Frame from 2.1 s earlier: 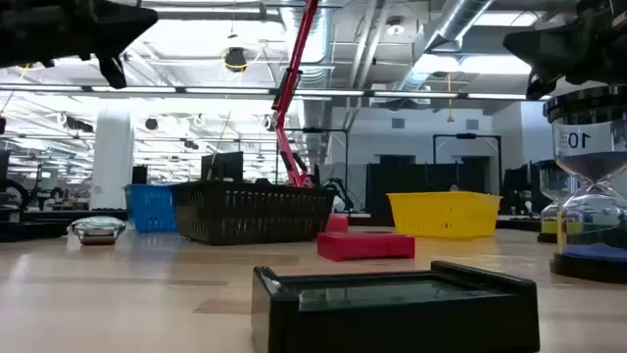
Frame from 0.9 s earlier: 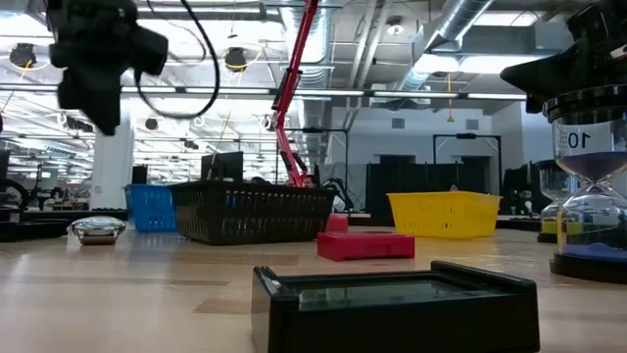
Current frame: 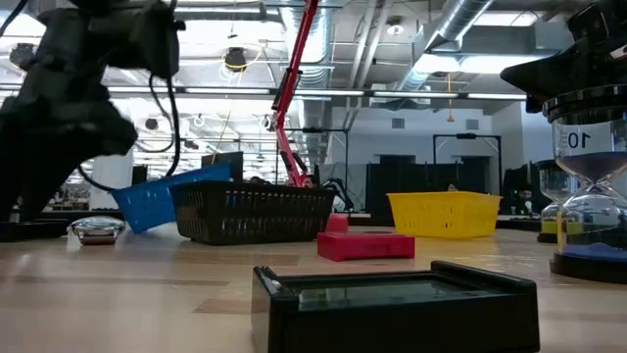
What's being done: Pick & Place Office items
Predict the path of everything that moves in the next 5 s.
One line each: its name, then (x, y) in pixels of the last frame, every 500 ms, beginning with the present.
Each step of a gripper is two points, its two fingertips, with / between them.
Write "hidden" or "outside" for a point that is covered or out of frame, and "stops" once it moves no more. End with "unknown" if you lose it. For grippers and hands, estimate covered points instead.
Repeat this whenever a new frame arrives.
black digital clock: (26, 230) (26, 230) (26, 230) (28, 228) (33, 221) (36, 220) (62, 197) (146, 122) (180, 127) (180, 181) hidden
robot's left gripper: outside/(27, 218) (16, 203)/(46, 202) outside/(27, 188) (4, 211)/(42, 211) (2, 226)/(38, 228) (2, 234)/(29, 235) (32, 214)/(41, 213) (153, 115)/(158, 110) (179, 129)/(183, 128) (165, 205)/(169, 206) (171, 206)/(176, 208)

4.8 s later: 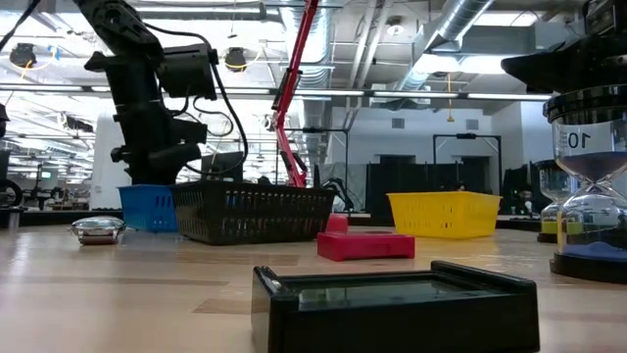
robot's left gripper: (168, 208)/(172, 210) (174, 204)/(182, 207) (182, 204)/(190, 206) (196, 175)/(202, 174) (209, 145)/(215, 141) (216, 139)/(222, 136) (222, 133)/(228, 130) (228, 128)/(234, 123) (230, 126)/(236, 121) stops
robot's right gripper: (501, 65)/(501, 65) (501, 65)/(501, 65) (501, 65)/(501, 65) (501, 66)/(501, 66) (498, 66)/(498, 66) (510, 15)/(510, 15) outside outside (472, 60)/(453, 70) outside/(596, 147) outside/(618, 219)

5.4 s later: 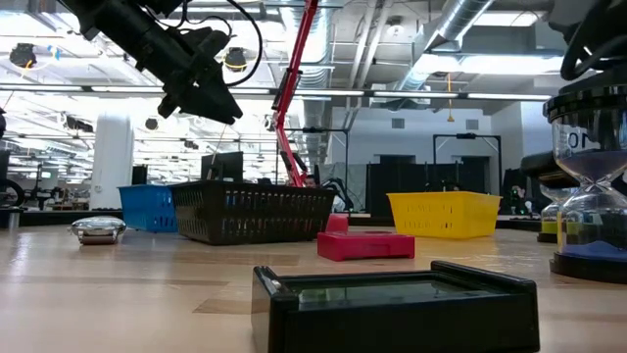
black wristwatch: hidden hidden hidden (476, 169) (436, 170) hidden hidden hidden hidden hidden hidden
robot's left gripper: (235, 121)/(241, 116) (235, 120)/(242, 115) (236, 119)/(242, 114) (237, 118)/(243, 113) (237, 118)/(243, 112) (237, 118)/(243, 112) (238, 117)/(244, 111) (239, 116)/(245, 110) (239, 116)/(245, 110) (240, 115)/(246, 109) (241, 107)/(246, 100)
robot's right gripper: outside outside (596, 217)/(586, 218) (474, 166)/(471, 166) (440, 175)/(441, 175) (452, 218)/(453, 218) (464, 230)/(466, 228) (470, 230)/(471, 228) (463, 189)/(464, 189) (474, 130)/(465, 137) (496, 108)/(483, 119)

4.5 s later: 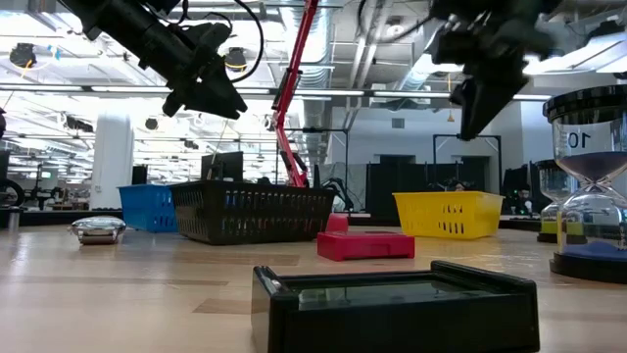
hourglass with yellow-green sand: (558, 201) (558, 201) (558, 201) (558, 201) (558, 201) (560, 200) (553, 190) (485, 153) (416, 168) (392, 193) (393, 194)
robot's left gripper: (240, 115)/(246, 109) (241, 108)/(246, 101) (246, 101)/(251, 93) (246, 100)/(251, 92) (247, 99)/(252, 91) (247, 98)/(252, 90) (248, 98)/(253, 90) (248, 97)/(253, 89) (251, 92)/(256, 84) stops
robot's right gripper: (473, 133)/(464, 140) (497, 109)/(483, 119) (497, 127)/(482, 133) (541, 146)/(524, 153) (558, 176)/(541, 176) (565, 186)/(549, 185) (559, 171)/(545, 175) (484, 102)/(468, 118) (413, 149)/(397, 156) (390, 177)/(373, 178) (396, 169)/(378, 172)

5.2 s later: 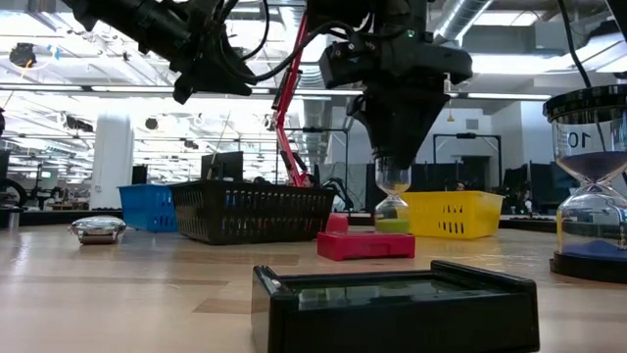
robot's left gripper: (252, 91)/(256, 83) (252, 91)/(256, 83) (251, 87)/(255, 78) (250, 76)/(253, 66) (308, 68)/(311, 59) (354, 90)/(358, 82) (383, 79)/(388, 72) (375, 66)/(380, 58) (406, 90)/(417, 70) (406, 152)/(423, 137) (404, 159)/(420, 145)
robot's right gripper: (403, 170)/(383, 173) (423, 151)/(403, 157) (448, 77)/(427, 92) (445, 104)/(434, 112) (430, 112)/(429, 119) (423, 130)/(424, 134) (418, 129)/(420, 134) (420, 132)/(421, 137) (418, 132)/(420, 136) (419, 137)/(421, 141) (419, 137)/(422, 141)

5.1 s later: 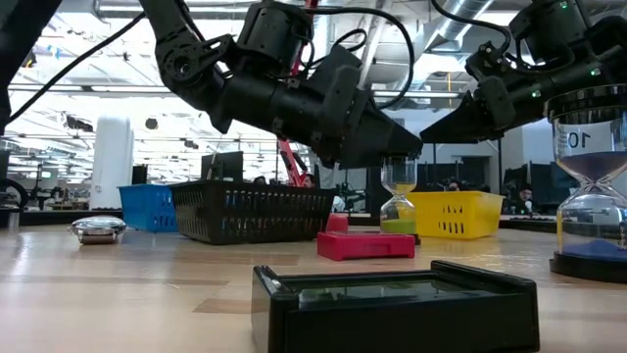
hourglass with yellow-green sand: (400, 195) (398, 195) (384, 164) (366, 125) (302, 79) (256, 116) (216, 175) (208, 187) stops
black plastic basket: (252, 212) (252, 212) (252, 212) (252, 212) (252, 212) (245, 212) (237, 212) stops
robot's left gripper: (403, 162)/(419, 148) (399, 166)/(415, 154) (400, 158)/(411, 150) (369, 97)/(378, 83) (309, 38)/(311, 17) (248, 109)/(248, 91) (224, 153)/(221, 144) (225, 154)/(223, 143) (240, 120)/(244, 107) (244, 112)/(244, 96) (244, 112)/(244, 96)
robot's right gripper: (419, 137)/(421, 141) (419, 137)/(422, 141) (422, 144)/(424, 147) (424, 150)/(427, 155) (430, 157)/(432, 163) (435, 151)/(434, 158) stops

